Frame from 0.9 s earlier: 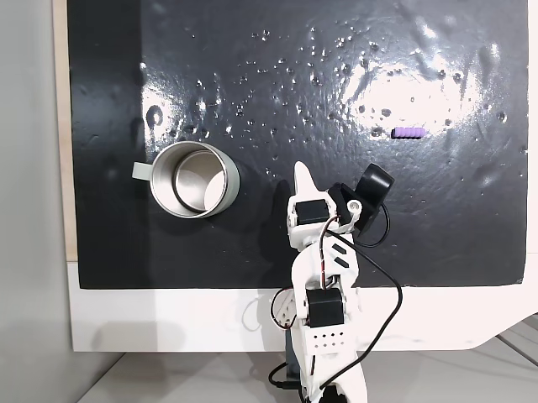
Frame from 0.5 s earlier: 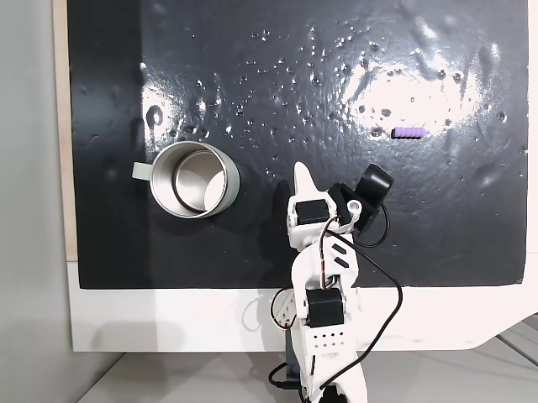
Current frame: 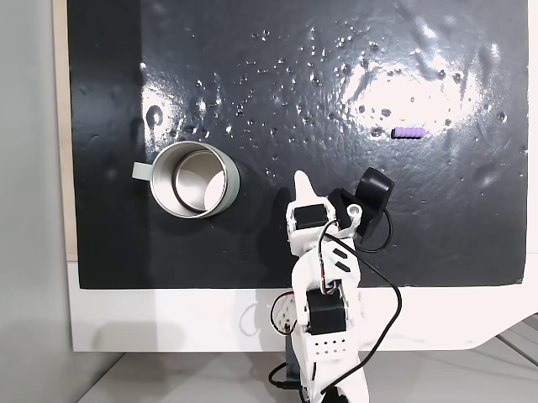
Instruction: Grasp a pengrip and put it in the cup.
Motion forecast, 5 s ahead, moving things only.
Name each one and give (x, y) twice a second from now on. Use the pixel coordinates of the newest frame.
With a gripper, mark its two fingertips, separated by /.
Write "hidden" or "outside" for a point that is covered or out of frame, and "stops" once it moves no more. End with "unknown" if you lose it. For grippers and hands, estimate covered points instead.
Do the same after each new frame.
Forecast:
purple pen grip: (409, 133) (409, 133) (409, 133) hidden (409, 133) (409, 133) (409, 133) (410, 133) (420, 135) (431, 144) (451, 154)
gripper: (308, 175)/(308, 175) (338, 185)/(338, 165) (365, 189)/(370, 150) (393, 171)/(399, 127) (417, 168)/(415, 127) (422, 161)/(419, 123) (414, 154)/(410, 119) (416, 146)/(414, 132) (422, 138)/(422, 137) (443, 147)/(443, 145) (467, 154)/(467, 152)

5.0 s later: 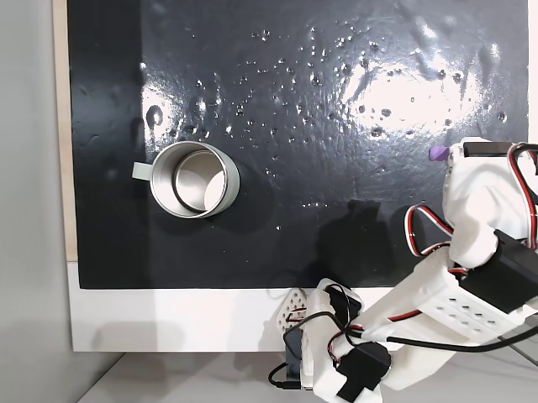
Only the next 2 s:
purple pen grip: (451, 154) (343, 141) (245, 168) hidden hidden
gripper: (467, 154)/(467, 152) (355, 139)/(354, 137) (242, 169)/(241, 167) (188, 177)/(186, 176) (188, 177)/(149, 132)

